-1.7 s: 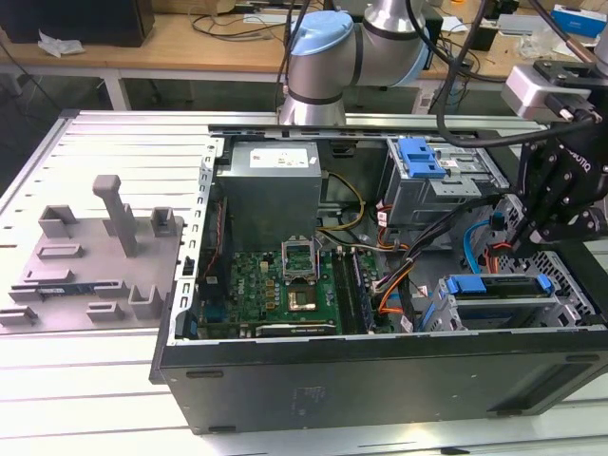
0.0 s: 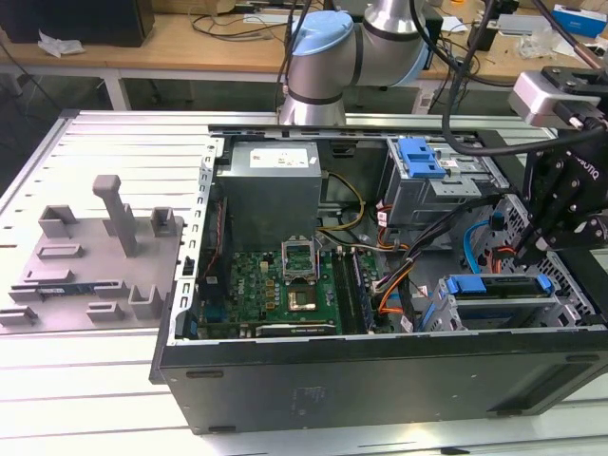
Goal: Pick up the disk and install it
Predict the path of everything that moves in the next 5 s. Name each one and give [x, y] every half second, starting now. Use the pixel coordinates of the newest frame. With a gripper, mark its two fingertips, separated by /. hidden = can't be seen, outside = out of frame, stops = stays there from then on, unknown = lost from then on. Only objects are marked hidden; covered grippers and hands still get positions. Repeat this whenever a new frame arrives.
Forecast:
gripper: [526, 252]/[528, 257] [526, 254]/[529, 259] [526, 256]/[529, 261] [526, 257]/[529, 262] [526, 259]/[529, 264] [526, 261]/[529, 265] [525, 263]/[527, 268] [524, 263]/[527, 268] stops

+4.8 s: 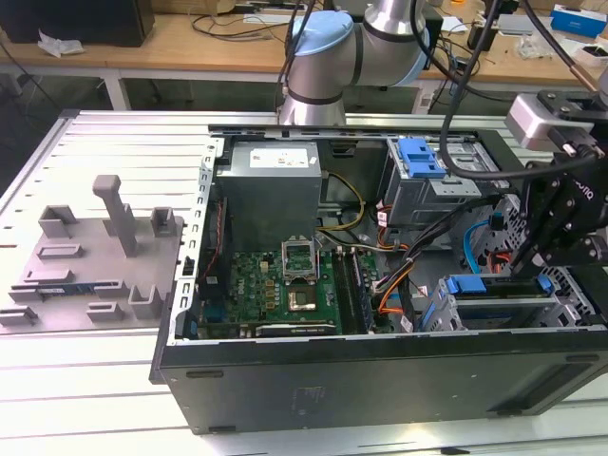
gripper: [522, 266]/[525, 271] [521, 268]/[524, 273] [521, 269]/[523, 274] [520, 271]/[522, 276] [519, 266]/[525, 279] [523, 254]/[534, 274] [523, 253]/[534, 274] [523, 254]/[534, 274] [523, 254]/[534, 274] [520, 247]/[531, 266] [516, 240]/[528, 256]

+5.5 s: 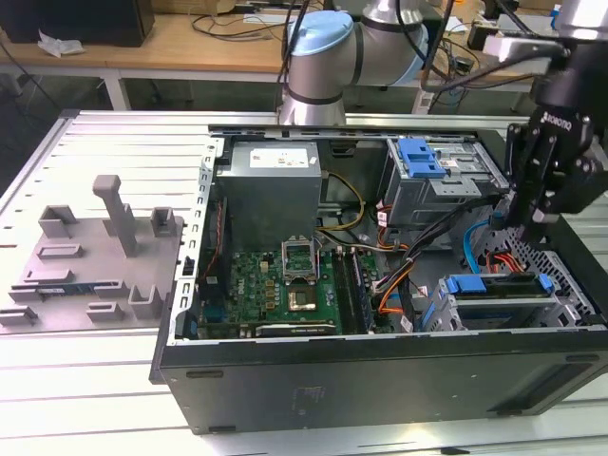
gripper: [516, 229]/[529, 243] [511, 220]/[525, 230] [506, 212]/[519, 221] [500, 213]/[513, 222] [494, 216]/[507, 224] [493, 216]/[506, 225] [492, 217]/[503, 225] stops

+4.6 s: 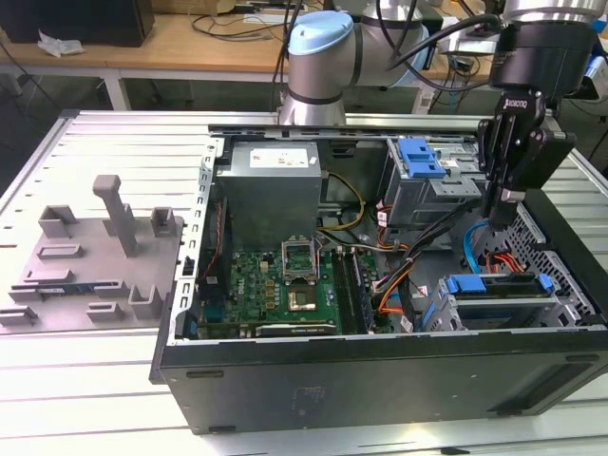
gripper: [493, 218]/[501, 223] [493, 218]/[501, 223] [493, 219]/[500, 225] [493, 220]/[500, 225] [495, 222]/[498, 224] [496, 222]/[498, 224] [498, 228]/[500, 230] [496, 230]/[499, 233] [494, 227]/[496, 230] [493, 226]/[495, 229] [495, 233]/[497, 237]

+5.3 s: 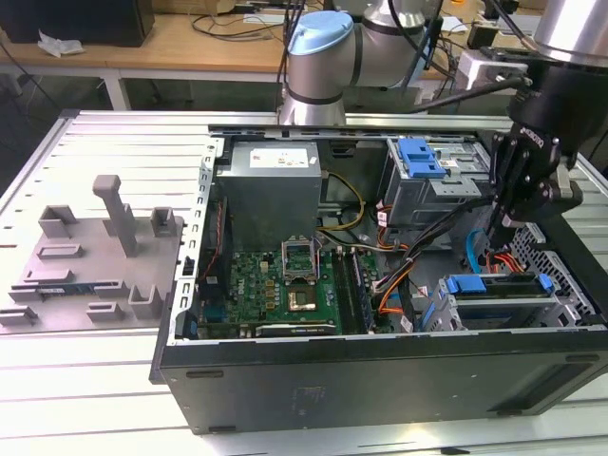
gripper: [497, 238]/[500, 241] [499, 241]/[501, 245] [502, 246]/[504, 250] [502, 248]/[504, 252] [501, 247]/[503, 252] [504, 254]/[506, 259] [504, 254]/[506, 259] [504, 253]/[506, 258] [504, 254]/[506, 258] [505, 256]/[507, 261] [507, 258]/[509, 263]

